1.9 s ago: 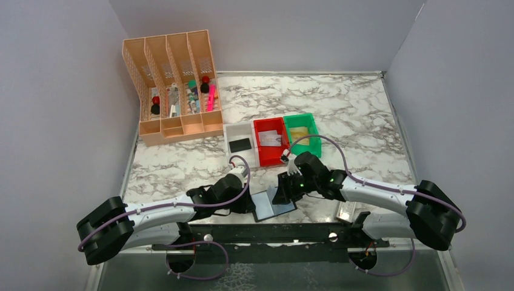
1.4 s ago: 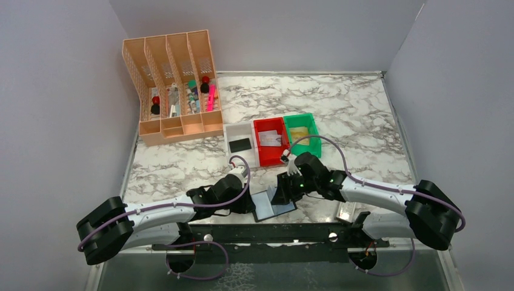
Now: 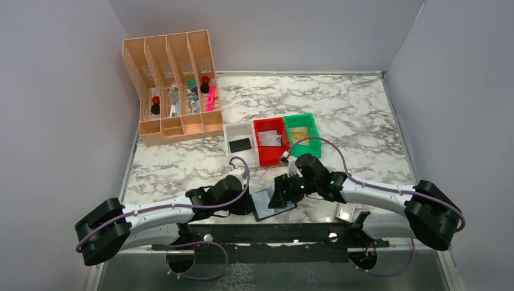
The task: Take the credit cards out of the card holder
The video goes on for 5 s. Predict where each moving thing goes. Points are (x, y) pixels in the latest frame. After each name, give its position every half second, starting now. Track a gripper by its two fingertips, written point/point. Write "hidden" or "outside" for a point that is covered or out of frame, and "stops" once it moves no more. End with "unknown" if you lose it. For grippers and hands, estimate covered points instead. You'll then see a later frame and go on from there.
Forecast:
robot's left gripper: (251, 208)/(254, 209) (251, 208)/(254, 209) (246, 203)/(251, 204) (246, 202)/(252, 203) (244, 198)/(250, 198) (244, 197)/(250, 198) (246, 198)/(253, 200) (251, 203)/(259, 205) (252, 204)/(260, 205) (258, 201)/(266, 202) (260, 200)/(268, 201)
robot's right gripper: (269, 206)/(280, 200) (269, 205)/(280, 199) (283, 191)/(294, 188) (272, 206)/(282, 200) (266, 204)/(272, 200) (270, 203)/(270, 203) (268, 202)/(268, 202) (267, 207)/(267, 207) (266, 207)/(267, 207) (265, 208)/(267, 208) (270, 203)/(275, 202)

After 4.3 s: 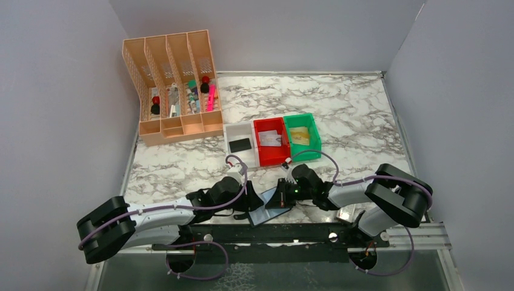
black card holder with blue sleeves: (267, 206) (271, 204) (274, 203) (276, 203) stops
robot's left gripper: (255, 202)/(263, 203) (259, 200)/(267, 201) (261, 200)/(269, 201) (260, 198)/(268, 199) (259, 198)/(267, 199) (261, 196)/(270, 197) (260, 193)/(271, 195) (262, 192)/(273, 193) (273, 202)/(280, 204) (289, 203)/(296, 206) (283, 198)/(291, 202)
robot's right gripper: (267, 207)/(267, 207) (266, 207)/(269, 207) (269, 203)/(273, 201) (274, 201)/(274, 201) (279, 201)/(279, 201) (278, 201)/(278, 201) (278, 201)/(278, 202) (278, 201)/(278, 202) (278, 201)/(279, 201) (286, 176)/(295, 178) (297, 182)/(306, 183)

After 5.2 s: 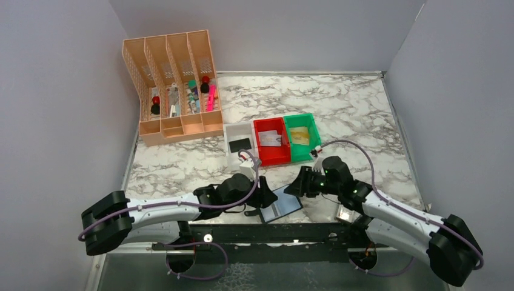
grey credit card with black stripe: (271, 209) (273, 207) (277, 207) (278, 206) (279, 205) (281, 203) (289, 183) (289, 179) (285, 166) (276, 148) (270, 140)
robot's left gripper: (268, 195)/(277, 198) (264, 204)/(270, 206) (269, 206)/(271, 207) (270, 206)/(271, 206) (270, 206)/(270, 206) (272, 206)/(272, 206) (271, 206)/(271, 206) (254, 199)/(258, 200) (228, 175)/(245, 175) (212, 164)/(234, 164) (209, 166)/(233, 167)
robot's right gripper: (285, 191)/(291, 191) (276, 204)/(281, 203) (277, 205)/(280, 205) (279, 204)/(282, 204) (283, 203)/(283, 203) (286, 201)/(286, 201) (294, 182)/(294, 182) (295, 180)/(295, 180) (292, 161)/(292, 161) (277, 147)/(277, 147) (277, 146)/(277, 146)

